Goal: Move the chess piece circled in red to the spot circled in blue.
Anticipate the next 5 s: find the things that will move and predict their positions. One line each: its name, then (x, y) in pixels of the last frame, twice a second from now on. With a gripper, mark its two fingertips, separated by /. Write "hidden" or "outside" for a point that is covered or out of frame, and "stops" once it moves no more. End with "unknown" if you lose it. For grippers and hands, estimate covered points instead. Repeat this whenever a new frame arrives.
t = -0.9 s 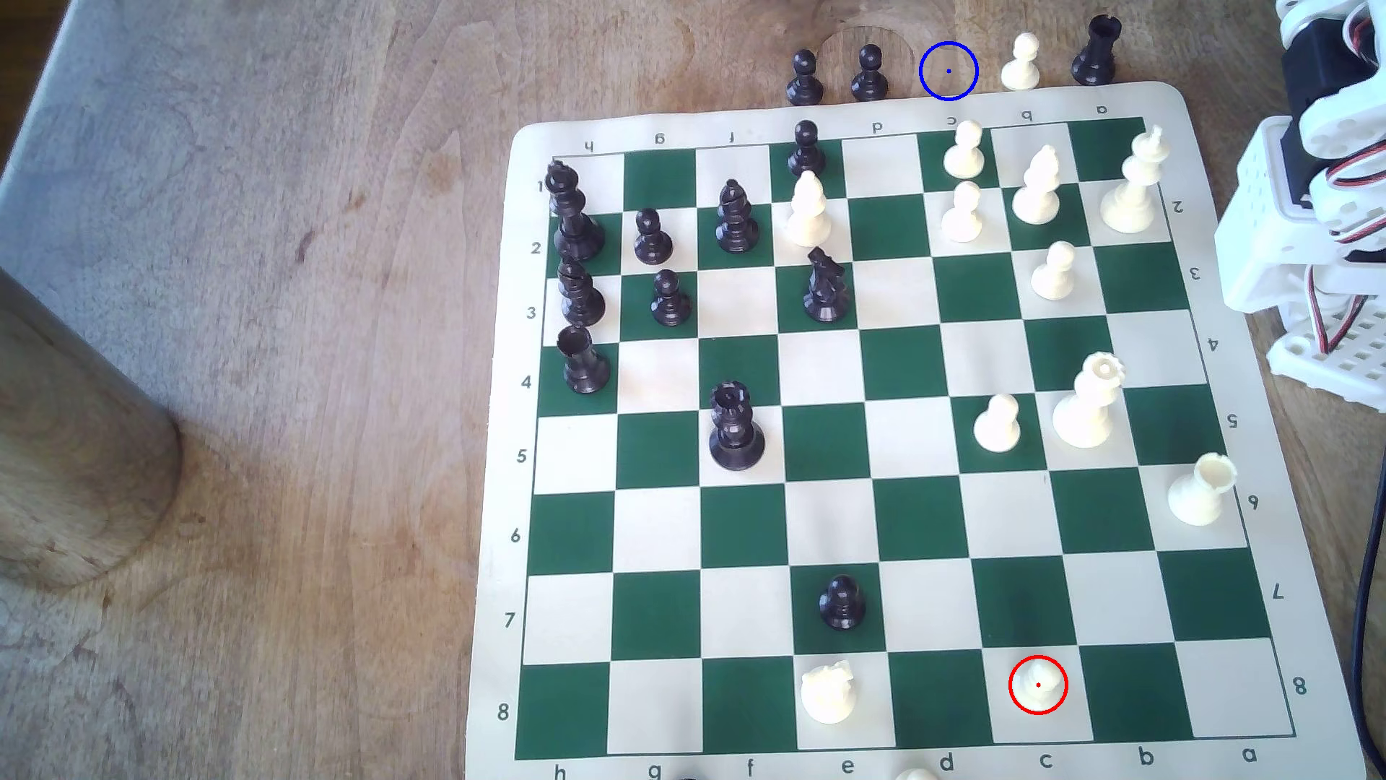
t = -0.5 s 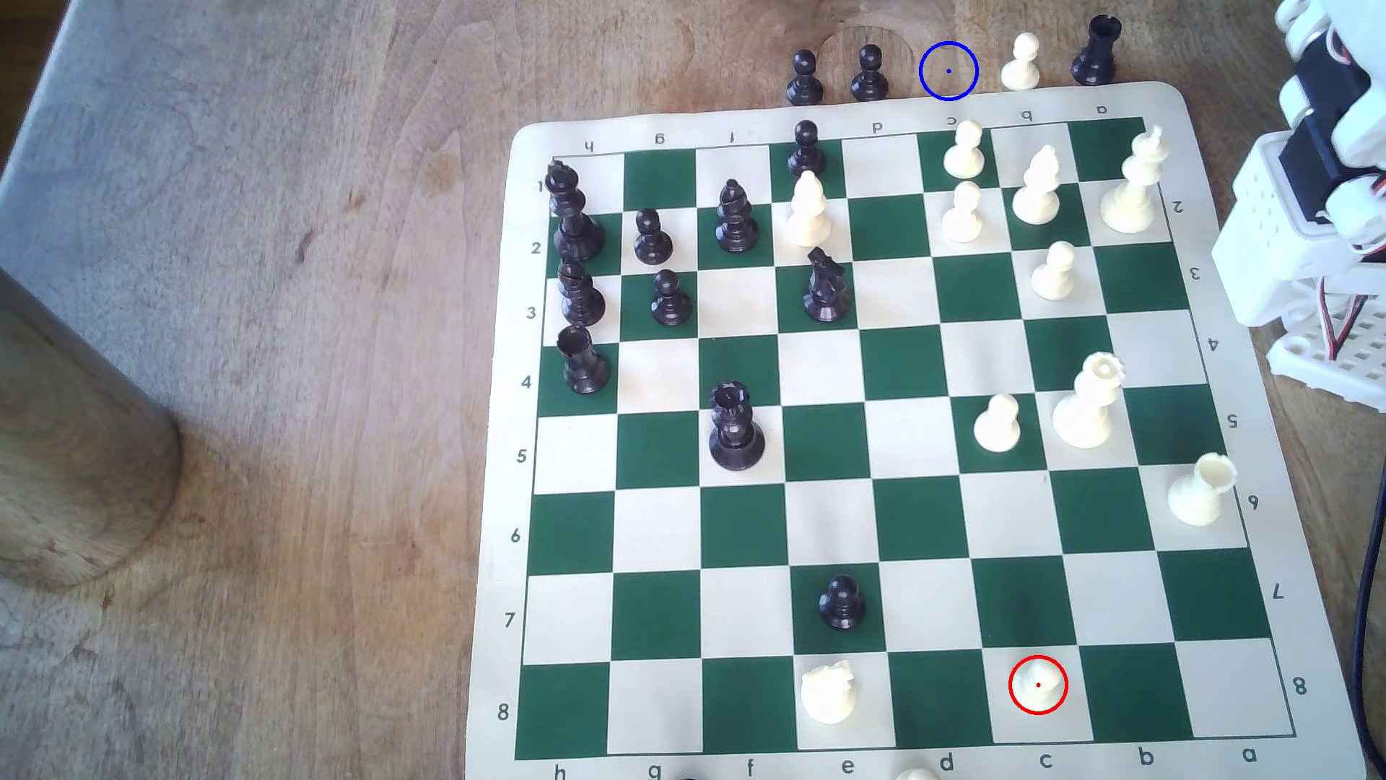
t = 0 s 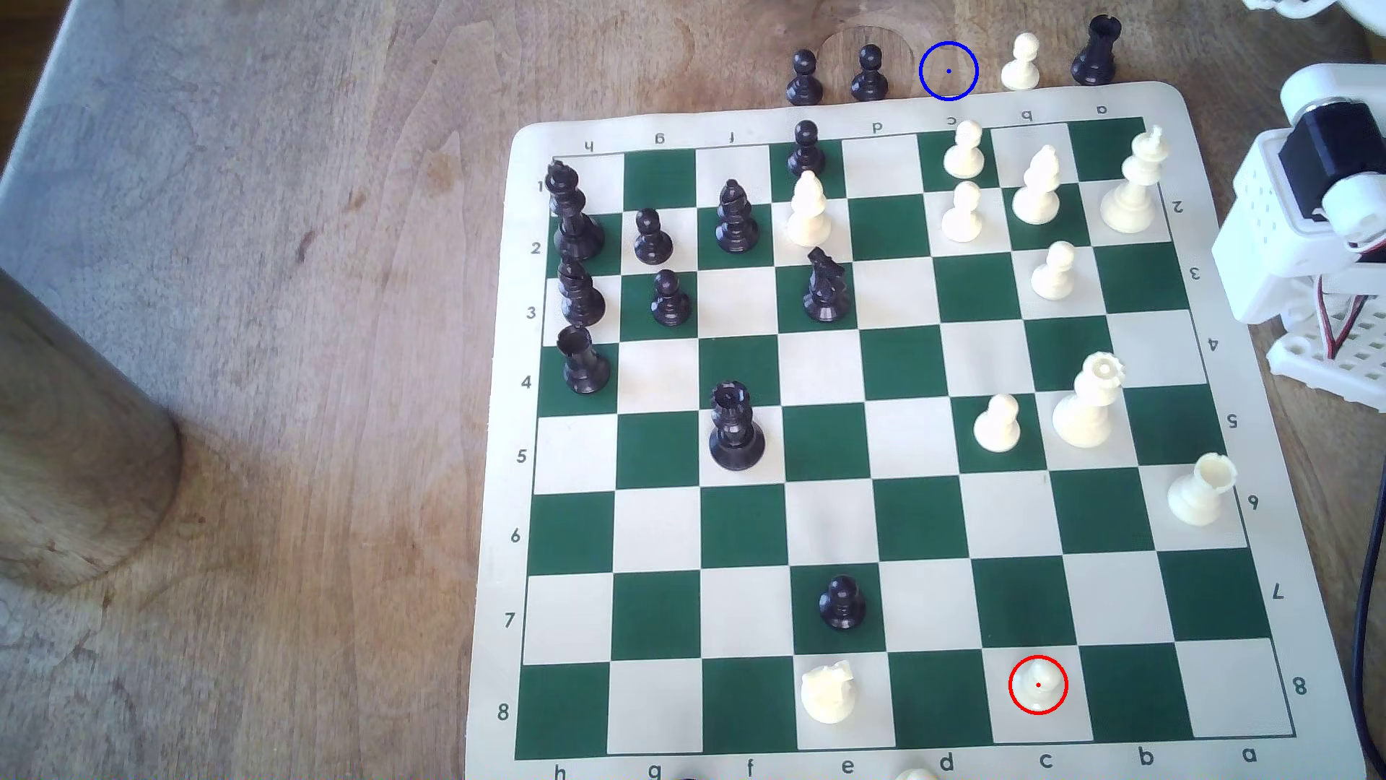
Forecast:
white pawn: (1039, 682) (1039, 682) (1039, 682) (1039, 682) (1039, 682) (1039, 682) (1039, 682) (1035, 678) (1026, 646) (988, 386) (950, 126)
gripper: outside (1082, 218)/(1087, 224) (1149, 446)/(1205, 488) (1095, 533)/(1145, 576) (1083, 596)/(1123, 632) (1062, 651)/(1099, 687) (1040, 681)/(1074, 713) (1012, 670)/(1033, 692) (1011, 654)/(1024, 668) (921, 336)/(927, 351) (940, 87)/(935, 98)

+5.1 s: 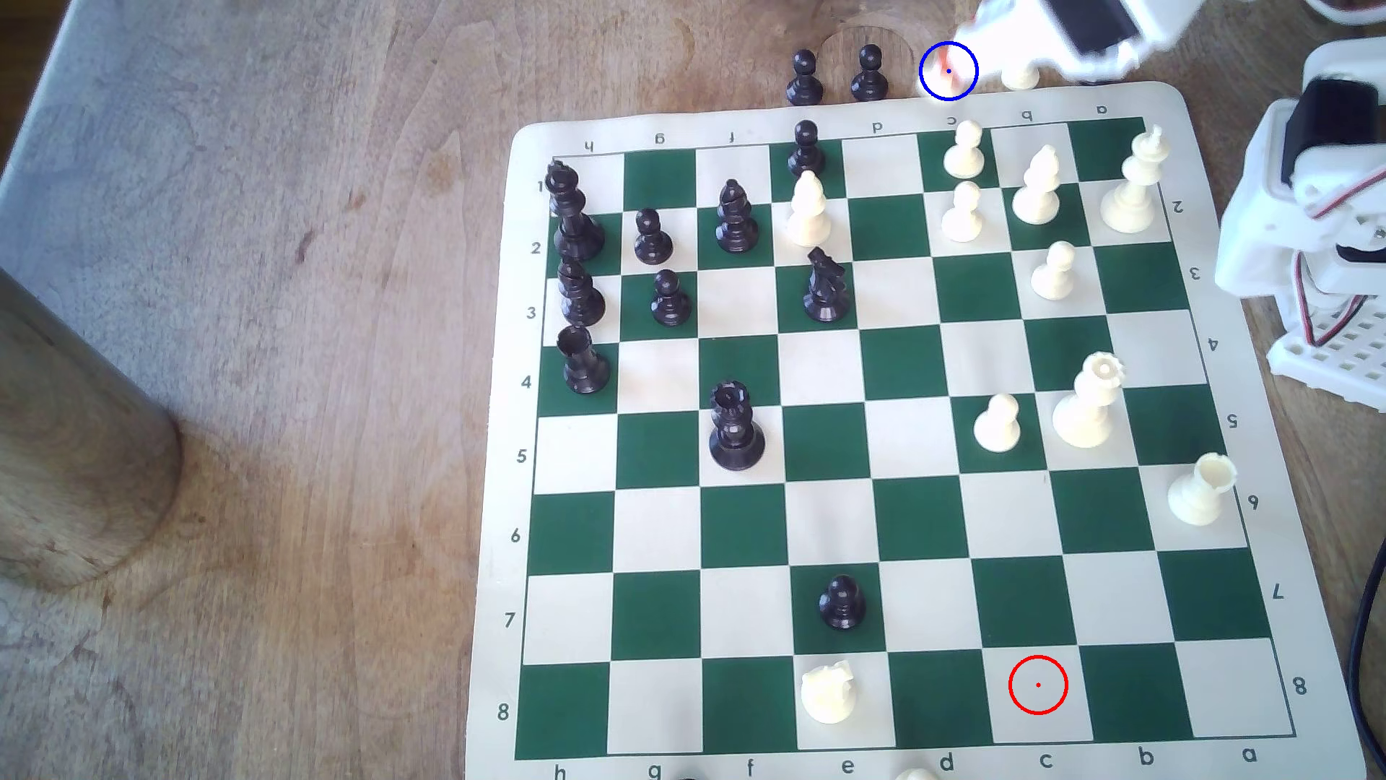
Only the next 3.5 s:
gripper: (951, 47)/(945, 56) (972, 15)/(962, 22) (960, 42)/(951, 49) (949, 38)/(940, 45) (940, 44)/(931, 51) (932, 51)/(906, 73) (958, 49)/(927, 76) (967, 62)/(944, 88)

